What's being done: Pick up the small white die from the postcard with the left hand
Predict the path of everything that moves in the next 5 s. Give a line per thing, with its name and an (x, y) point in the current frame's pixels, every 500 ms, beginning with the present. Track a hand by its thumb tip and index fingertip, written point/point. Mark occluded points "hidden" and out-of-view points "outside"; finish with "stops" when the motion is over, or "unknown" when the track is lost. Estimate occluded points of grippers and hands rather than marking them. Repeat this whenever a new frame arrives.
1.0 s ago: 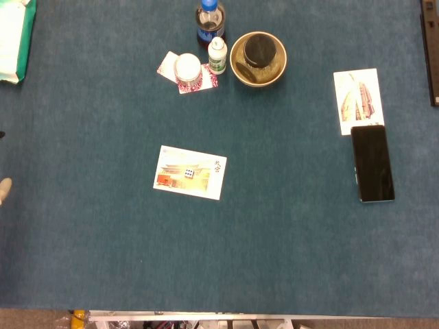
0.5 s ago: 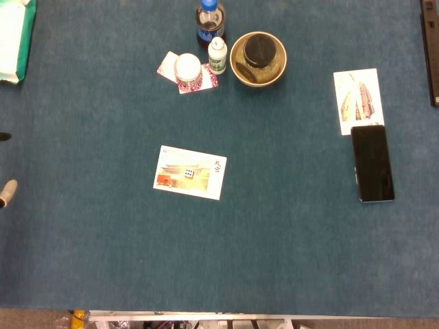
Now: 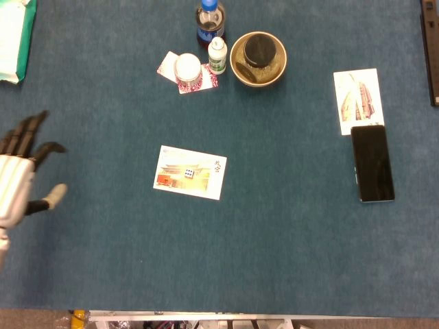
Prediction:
left robot hand: (64, 185)/(66, 151) (130, 188)/(134, 166) (173, 191)/(180, 171) (187, 184)/(196, 166) (193, 184)/(202, 165) (190, 182)/(197, 164) (188, 182)/(193, 166) (190, 181)/(194, 167) (188, 180)/(191, 169) (189, 181)/(191, 170) (188, 182)/(189, 172)

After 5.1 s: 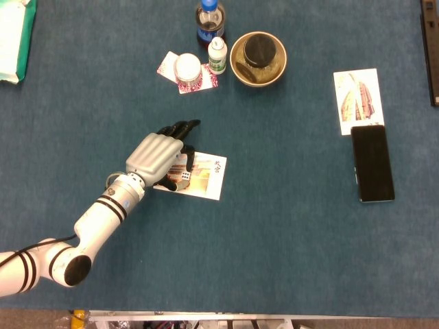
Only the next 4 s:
small white die: (186, 176) (185, 175) (174, 160) (117, 154) (97, 123) (157, 87) (167, 62) stops
left robot hand: (187, 182)/(189, 172) (187, 180)/(187, 171) (176, 165)/(175, 155) (121, 158)/(115, 149) (101, 130)/(95, 117) (76, 148)/(72, 126) (64, 150)/(59, 132) (44, 146)/(37, 134) (33, 145)/(27, 136)

